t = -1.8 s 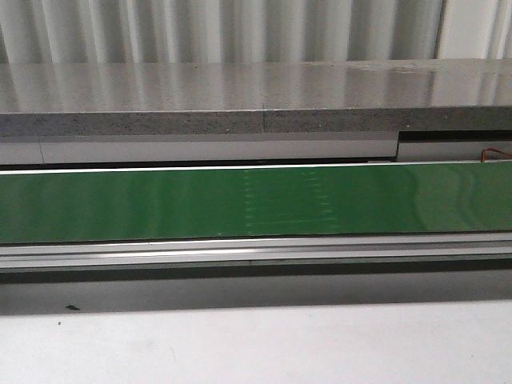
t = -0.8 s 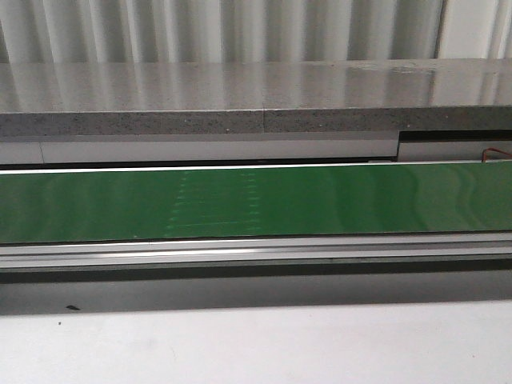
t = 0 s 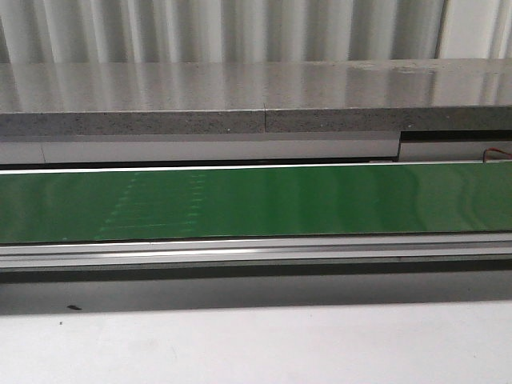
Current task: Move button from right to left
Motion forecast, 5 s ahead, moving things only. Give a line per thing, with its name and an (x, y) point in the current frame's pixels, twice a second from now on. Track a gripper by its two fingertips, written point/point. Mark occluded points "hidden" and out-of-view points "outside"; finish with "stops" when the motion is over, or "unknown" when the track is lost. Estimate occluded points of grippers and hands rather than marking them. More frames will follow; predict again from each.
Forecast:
push button with yellow cap and blue base: hidden hidden hidden hidden hidden hidden hidden hidden (507, 163) (488, 169) (463, 175)

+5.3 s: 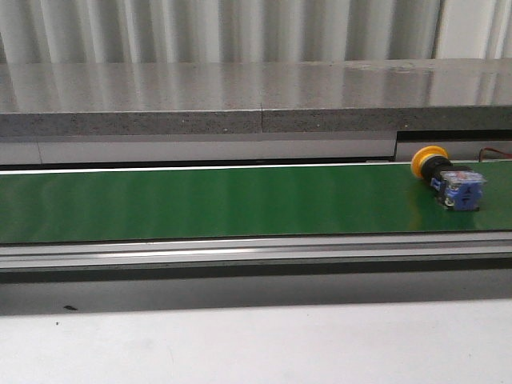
push button with yellow cap and blue base: (449, 179) (409, 180) (373, 181) (336, 182) (299, 183) (262, 184) (225, 185) (189, 186) (160, 179) (141, 145) hidden
robot's left gripper: outside outside outside outside outside (15, 194)/(91, 168) (156, 201)/(226, 181) (149, 223)/(218, 214) (156, 231)/(189, 229) (102, 171)/(135, 170) outside

